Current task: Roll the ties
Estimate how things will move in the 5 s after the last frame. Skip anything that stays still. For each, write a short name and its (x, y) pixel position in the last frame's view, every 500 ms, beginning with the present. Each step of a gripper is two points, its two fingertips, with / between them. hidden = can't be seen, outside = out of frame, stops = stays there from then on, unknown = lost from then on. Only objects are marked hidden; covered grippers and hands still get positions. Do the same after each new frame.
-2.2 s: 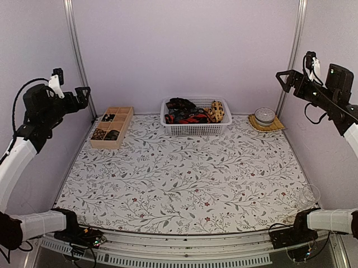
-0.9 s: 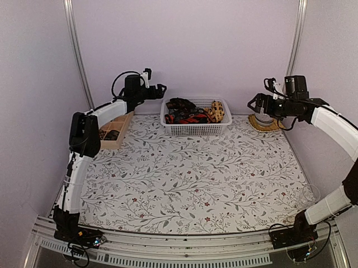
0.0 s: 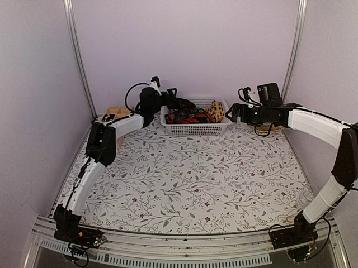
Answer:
white plastic basket: (196, 117) (196, 117) (197, 117) (197, 117) (198, 118) (200, 120) (202, 122) (215, 130) (223, 135) stops
dark floral tie: (184, 114) (184, 114) (185, 114) (186, 114) (187, 115) (189, 117) (190, 119) (202, 127) (210, 131) stops
red and black striped tie: (193, 119) (193, 119) (194, 119) (195, 119) (195, 120) (196, 123) (197, 126) (210, 135) (220, 140) stops
yellow patterned tie: (215, 112) (215, 112) (217, 112) (217, 112) (218, 113) (220, 115) (222, 118) (235, 125) (243, 128) stops
dark brown tie: (180, 104) (181, 104) (181, 104) (182, 104) (183, 105) (184, 106) (186, 107) (196, 116) (202, 121) stops
robot's left gripper: (164, 93)/(176, 90) (164, 99)/(175, 97) (170, 97)/(170, 97) (164, 88)/(174, 86) (164, 104)/(172, 102) (163, 106)/(170, 104) (164, 112)/(171, 110) (180, 122)/(186, 119) (181, 124)/(188, 121) (167, 112)/(179, 108) (156, 114)/(170, 113)
robot's right gripper: (225, 115)/(242, 119) (226, 123)/(243, 127) (225, 122)/(242, 125) (202, 91)/(218, 90) (199, 109)/(214, 109) (199, 117)/(214, 117) (201, 121)/(216, 121) (215, 134)/(231, 135) (206, 105)/(222, 101) (199, 123)/(214, 117) (210, 133)/(226, 128)

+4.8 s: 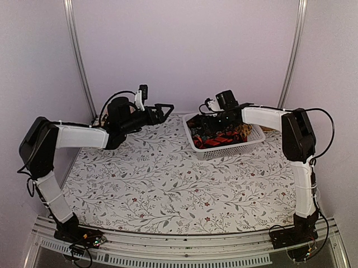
dark floral tie: (210, 131) (210, 131) (210, 131) (210, 131) (210, 131) (210, 131) (210, 131) (210, 130) (208, 127) (208, 127) (218, 113)
robot's left gripper: (159, 109)/(173, 107) (153, 123)/(167, 123) (151, 120)/(166, 120) (150, 121)/(165, 121) (149, 121)/(164, 121) (148, 121)/(164, 121) (148, 122)/(164, 122) (147, 120)/(162, 121) (143, 119)/(159, 120) (136, 116)/(153, 118) (131, 124)/(149, 125)
robot's right gripper: (203, 128)/(219, 121) (213, 124)/(228, 121) (213, 132)/(227, 129) (219, 130)/(221, 130) (216, 130)/(227, 128) (216, 133)/(225, 131) (221, 131)/(221, 131) (214, 128)/(215, 128) (213, 119)/(213, 119) (212, 118)/(213, 118) (223, 110)/(224, 110)

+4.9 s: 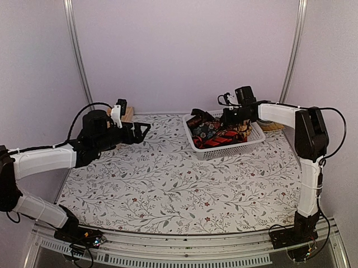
white plastic basket: (223, 135) (223, 135) (223, 135) (223, 135) (223, 135) (223, 135) (221, 130) (216, 121) (213, 115) stops
dark floral tie: (211, 128) (240, 70) (218, 113) (193, 156) (175, 181) stops
red and black striped tie: (222, 138) (222, 135) (222, 135) (223, 135) (223, 135) (223, 135) (220, 130) (215, 121) (211, 115) stops
yellow patterned tie: (242, 127) (242, 126) (242, 126) (242, 126) (242, 126) (242, 126) (240, 123) (235, 117) (232, 112) stops
dark brown tie: (200, 118) (201, 122) (201, 122) (201, 122) (201, 122) (201, 122) (200, 118) (198, 110) (196, 104) stops
robot's left gripper: (132, 125)/(150, 126) (130, 122)/(147, 124) (118, 116)/(137, 119) (106, 116)/(127, 116) (114, 123)/(134, 126) (122, 128)/(141, 131) (120, 130)/(140, 133) (118, 130)/(138, 133) (130, 126)/(146, 138) (160, 153)/(175, 173) (146, 187)/(167, 204)
robot's right gripper: (221, 120)/(221, 120) (255, 38)/(256, 38) (228, 68)/(228, 68) (168, 120)/(171, 120) (189, 120)/(202, 119) (225, 160)/(240, 159) (214, 151)/(228, 151) (205, 127)/(217, 130) (215, 148)/(231, 149) (228, 160)/(245, 158) (221, 202)/(239, 192)

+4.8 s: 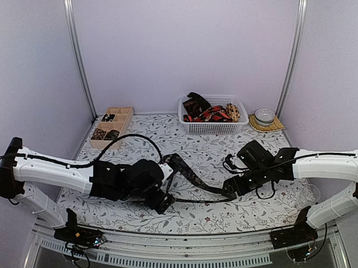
dark floral tie: (175, 181) (175, 180) (173, 176) (185, 159) (211, 158) (220, 159) (222, 159) (222, 159) (222, 159) (222, 161) (208, 156)
robot's left gripper: (157, 181)/(175, 200) (133, 193)/(155, 206) (123, 183)/(146, 192) (133, 152)/(155, 167) (141, 180)/(159, 197) (156, 203)/(181, 213) (166, 207)/(191, 216) (171, 205)/(197, 211) (170, 201)/(192, 203) (172, 201)/(173, 201) (152, 185)/(153, 186)
robot's right gripper: (222, 193)/(239, 186) (222, 202)/(235, 194) (224, 185)/(225, 185) (214, 105)/(215, 104) (251, 95)/(252, 94) (260, 106)/(261, 105) (256, 111)/(257, 111) (254, 111)/(255, 111) (253, 113)/(254, 112) (253, 114)/(254, 114) (268, 129)/(268, 129)

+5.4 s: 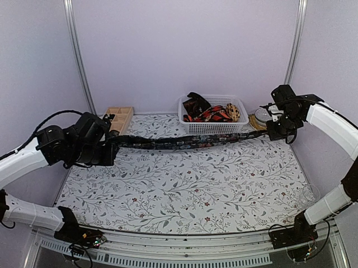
dark floral tie: (182, 142) (180, 152) (177, 163) (176, 168) (176, 167) (176, 166) (176, 166) (176, 166) (176, 166) (174, 164) (170, 165)
robot's left gripper: (114, 156)/(115, 156) (115, 167)/(116, 167) (112, 170)/(113, 170) (113, 170)/(114, 170) (111, 166)/(115, 167) (105, 163)/(119, 165) (102, 156)/(118, 157) (111, 165)/(117, 165) (118, 157)/(119, 157) (114, 148)/(115, 148) (105, 159)/(106, 159)
robot's right gripper: (272, 137)/(273, 137) (263, 148)/(264, 148) (256, 163)/(257, 163) (252, 166)/(258, 165) (247, 164)/(259, 162) (250, 164)/(255, 164) (254, 164)/(260, 163) (250, 154)/(260, 154) (229, 136)/(241, 133) (230, 138)/(243, 134) (241, 154)/(256, 150)

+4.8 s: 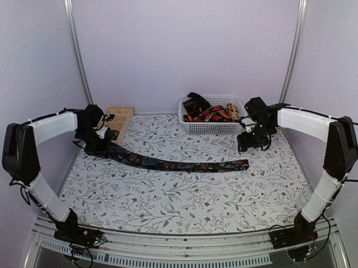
dark floral tie: (171, 165) (169, 165) (168, 165) (174, 164) (180, 164) (194, 163) (195, 163) (189, 161) (181, 165) (165, 165) (161, 166)
robot's left gripper: (107, 157)/(108, 157) (103, 162)/(104, 162) (99, 162)/(100, 162) (95, 162)/(98, 162) (96, 156)/(110, 156) (118, 160)/(131, 159) (129, 155)/(130, 155) (131, 142)/(132, 142) (114, 159)/(115, 158) (96, 163)/(98, 162) (90, 169)/(93, 168)
robot's right gripper: (239, 150)/(254, 146) (239, 156)/(255, 153) (236, 162)/(250, 162) (237, 162)/(243, 162) (253, 161)/(255, 161) (263, 161)/(275, 159) (260, 156)/(274, 155) (255, 146)/(275, 145) (249, 145)/(269, 142) (244, 156)/(264, 151) (237, 163)/(255, 161)

